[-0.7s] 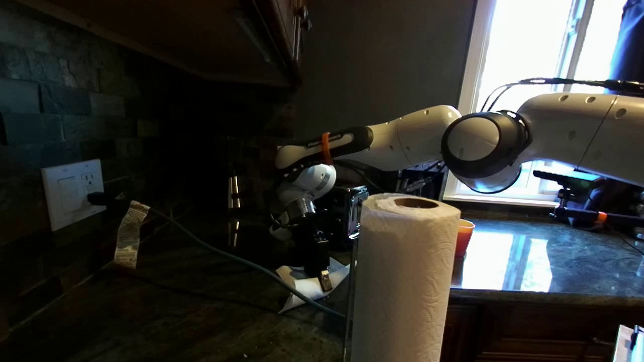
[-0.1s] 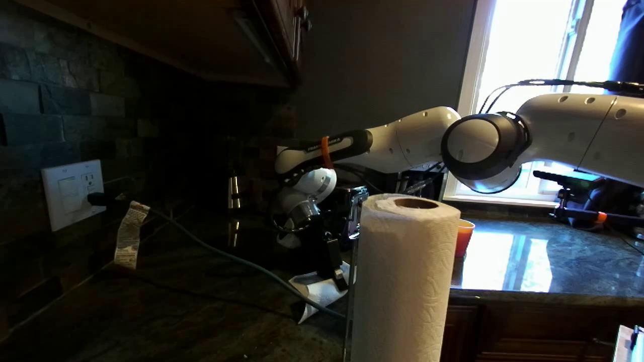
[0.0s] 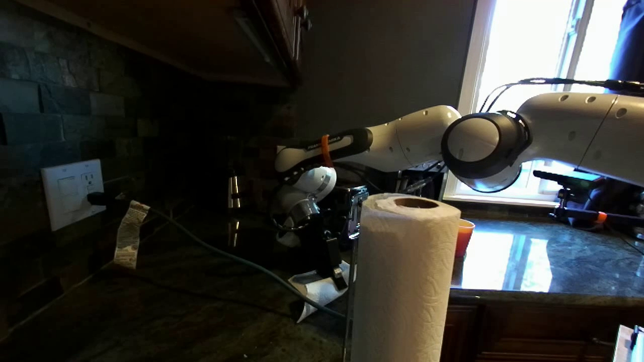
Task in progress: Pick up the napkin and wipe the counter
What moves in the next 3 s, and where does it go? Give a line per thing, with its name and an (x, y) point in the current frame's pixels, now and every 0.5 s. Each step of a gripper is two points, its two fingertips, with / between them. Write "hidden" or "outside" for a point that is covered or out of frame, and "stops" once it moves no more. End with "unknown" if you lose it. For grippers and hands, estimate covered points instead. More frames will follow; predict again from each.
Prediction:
white paper napkin: (324, 288) (306, 264) (288, 238) (275, 235) (279, 247) (283, 251) (283, 251)
gripper: (345, 290)/(345, 289) (321, 260)/(321, 260) (294, 221)/(294, 220) (282, 227)/(282, 228) (277, 248)/(277, 251) (283, 229)/(280, 235) (312, 208)/(305, 216)

